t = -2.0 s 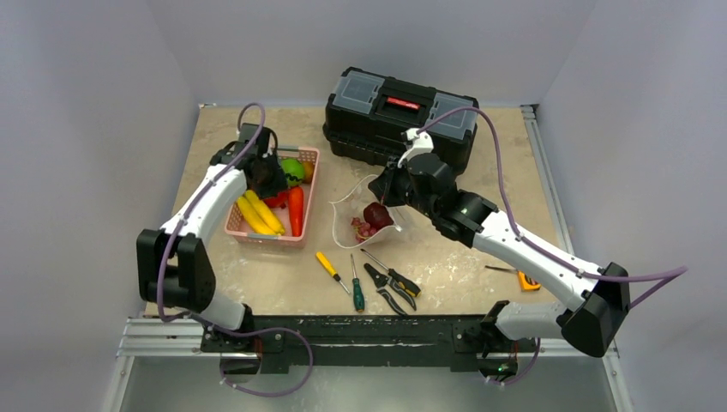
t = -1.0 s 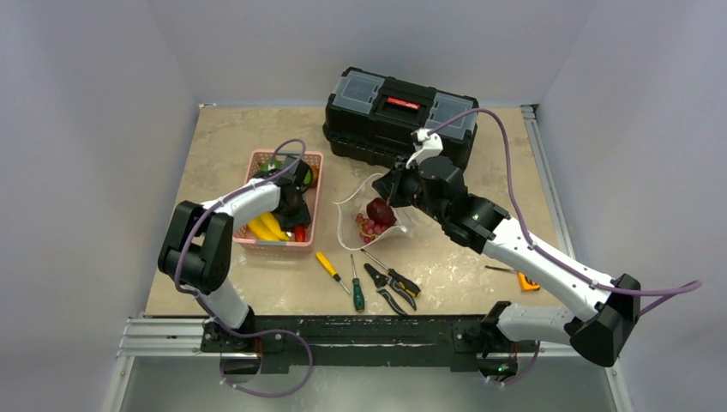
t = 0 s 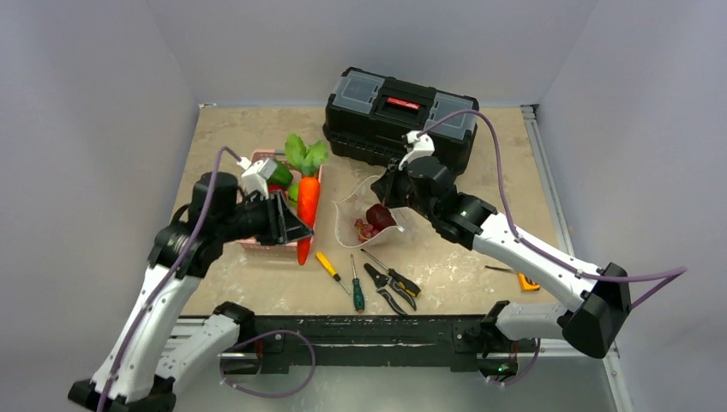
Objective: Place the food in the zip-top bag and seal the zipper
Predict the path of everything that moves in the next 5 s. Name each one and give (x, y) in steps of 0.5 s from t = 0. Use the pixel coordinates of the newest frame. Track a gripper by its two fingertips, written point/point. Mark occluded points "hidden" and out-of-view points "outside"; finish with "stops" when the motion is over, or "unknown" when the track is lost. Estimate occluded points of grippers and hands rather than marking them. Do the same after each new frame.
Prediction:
orange carrot with green leaves: (307, 203) (328, 240) (339, 239) (347, 240) (355, 242) (356, 244) (352, 244) (353, 244) (354, 246) (356, 243) (358, 237)
small green toy watermelon: (298, 193) (299, 215) (301, 205) (301, 206) (300, 207) (300, 207) hidden hidden hidden hidden hidden
clear zip-top bag: (370, 213) (366, 206) (359, 204) (358, 211) (356, 219) (356, 224) stops
dark red fruit: (381, 216) (370, 200) (361, 206) (357, 210) (353, 215) stops
bunch of red grapes: (366, 229) (361, 214) (357, 212) hidden hidden hidden hidden hidden hidden hidden hidden
robot's left gripper: (306, 231)/(312, 231) (325, 271)/(329, 268) (339, 267)/(342, 263) (351, 261)/(355, 255) (356, 251)/(360, 245) (321, 257)/(340, 250) (331, 245)/(343, 253) (330, 250)/(340, 255) (326, 259)/(340, 265) (331, 260)/(334, 262) (346, 241)/(350, 242)
robot's right gripper: (373, 185)/(374, 185) (359, 174)/(360, 174) (354, 168)/(356, 168) (343, 180)/(344, 179) (338, 190)/(339, 189) stops

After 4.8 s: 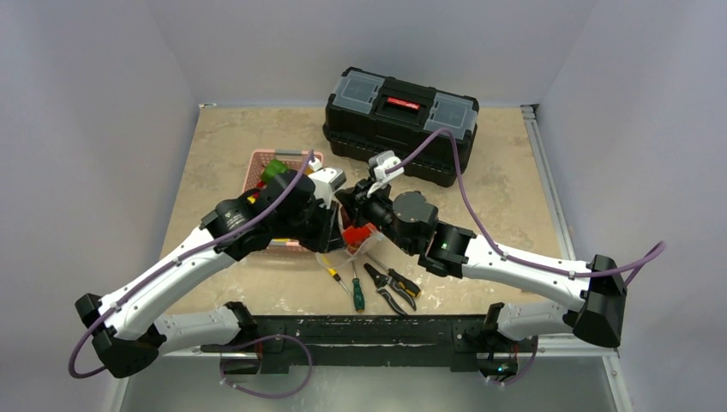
orange carrot with green leaves: (359, 237) (356, 237) (357, 239) (358, 242) (374, 235) (393, 226) (411, 216) (394, 221) (391, 219) (390, 218) (385, 221)
clear zip-top bag: (357, 229) (357, 224) (356, 224) (355, 224) (369, 218) (385, 214) (401, 209) (390, 211) (387, 211) stops
dark red fruit: (353, 220) (354, 217) (354, 220) (354, 222) hidden hidden hidden (390, 216) hidden hidden (394, 212)
robot's left gripper: (340, 242)/(344, 244) (330, 233)/(347, 237) (296, 235)/(317, 239) (331, 241)/(332, 241) (349, 190)/(350, 190) (361, 193)/(362, 193) (342, 186)/(354, 185) (273, 170)/(300, 164) (259, 169)/(286, 163) (259, 182)/(285, 173) (267, 177)/(283, 170)
robot's right gripper: (336, 192)/(337, 191) (342, 188)/(343, 187) (344, 186)/(345, 185) (349, 186)/(350, 185) (394, 181)/(396, 180) (395, 175)/(396, 175) (412, 171)/(414, 170) (401, 176)/(402, 176) (397, 176)/(399, 175) (392, 179)/(394, 179) (389, 181)/(390, 180)

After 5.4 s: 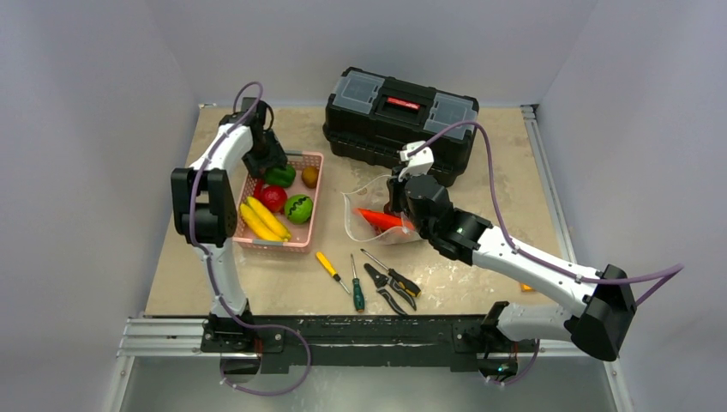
green bell pepper: (279, 175) (278, 168) (308, 146) (361, 167) (380, 197) (397, 217) (406, 216) stops
robot's left gripper: (266, 178)/(283, 169) (264, 172)/(281, 162) (290, 154)/(306, 146) (345, 165)/(359, 169) (356, 190)/(372, 194) (348, 184)/(373, 192) (308, 160)/(338, 164) (283, 169)/(311, 159) (294, 188)/(314, 175) (296, 184)/(313, 173) (309, 184)/(321, 177)

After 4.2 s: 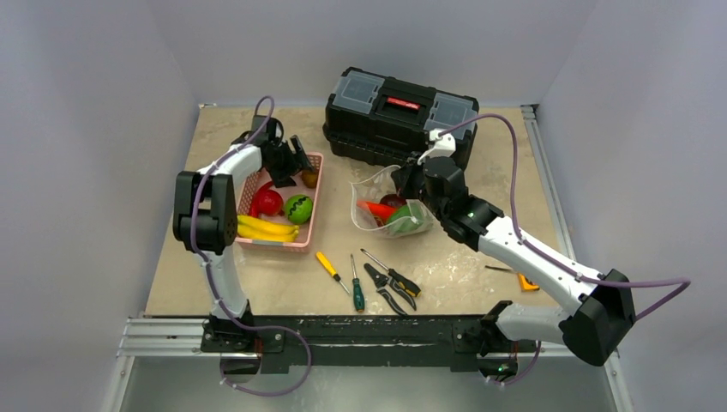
brown kiwi fruit: (309, 178) (305, 172) (301, 166) (304, 148) (327, 145) (362, 161) (373, 191) (375, 217) stops
robot's left gripper: (296, 183)/(315, 172) (303, 180)/(321, 170) (295, 180)/(307, 172) (307, 161)/(315, 151) (334, 142)/(345, 139) (367, 167)/(378, 166) (375, 176)/(387, 176) (366, 177)/(385, 179) (337, 158)/(356, 157) (289, 174)/(310, 157) (241, 167)/(272, 147)

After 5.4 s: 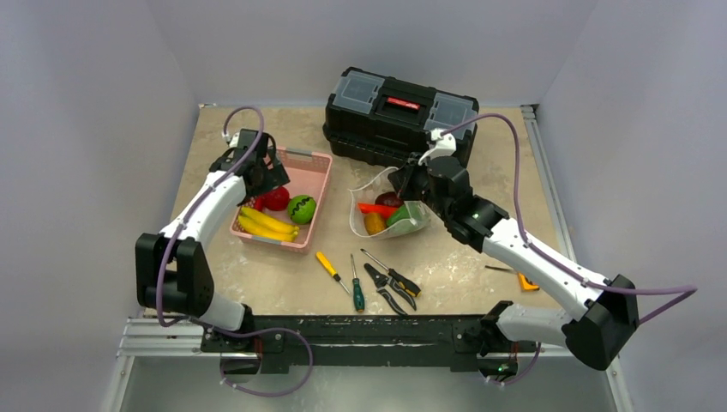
red pomegranate: (276, 198) (276, 198) (277, 198) (288, 179) (331, 167) (360, 175) (370, 202) (376, 206) (383, 202) stops
robot's left gripper: (249, 198)/(280, 184) (261, 202)/(291, 189) (266, 206)/(289, 194) (276, 186)/(297, 176) (321, 165)/(339, 167) (354, 172)/(366, 185) (358, 179)/(375, 197) (353, 180)/(372, 198) (326, 171)/(354, 183) (291, 170)/(323, 170) (284, 193)/(312, 182)

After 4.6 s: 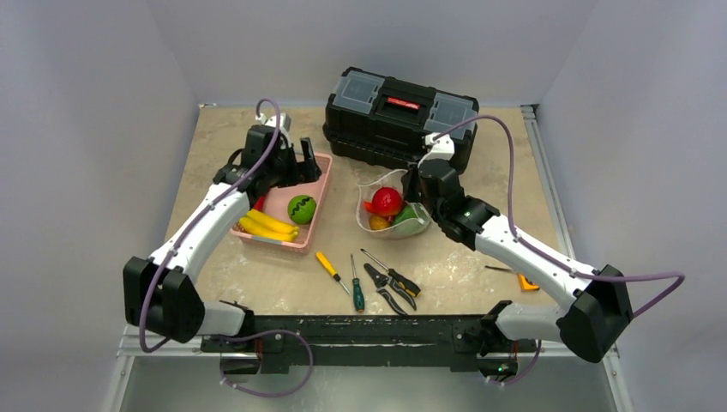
green bell pepper: (407, 217) (407, 218) (408, 218) (407, 219) (406, 219) (406, 219) (407, 219) (407, 219) (408, 219) (402, 218) (392, 217)
small green toy watermelon: (302, 208) (302, 209) (301, 210) (306, 196) (342, 181) (372, 192) (380, 207) (380, 211) (380, 214) (373, 212) (360, 203)
clear zip-top bag: (393, 206) (394, 207) (394, 207) (393, 207) (392, 207) (393, 207) (394, 207) (393, 207) (392, 207) (386, 205) (375, 200)
robot's left gripper: (289, 177)/(320, 173) (282, 201)/(310, 188) (293, 224)/(315, 209) (294, 214)/(310, 202) (324, 175)/(337, 172) (366, 195)/(379, 203) (361, 205)/(379, 219) (348, 194)/(362, 203) (353, 208)/(365, 214) (355, 201)/(356, 201) (350, 213)/(351, 212)
robot's right gripper: (404, 177)/(405, 177) (403, 178)/(405, 178) (404, 178)/(405, 178) (402, 180)/(403, 180) (401, 181)/(402, 181) (399, 182)/(400, 182) (400, 180)/(401, 180) (400, 180)/(401, 180) (400, 180)/(401, 180) (398, 168)/(399, 167) (384, 175)/(385, 174)

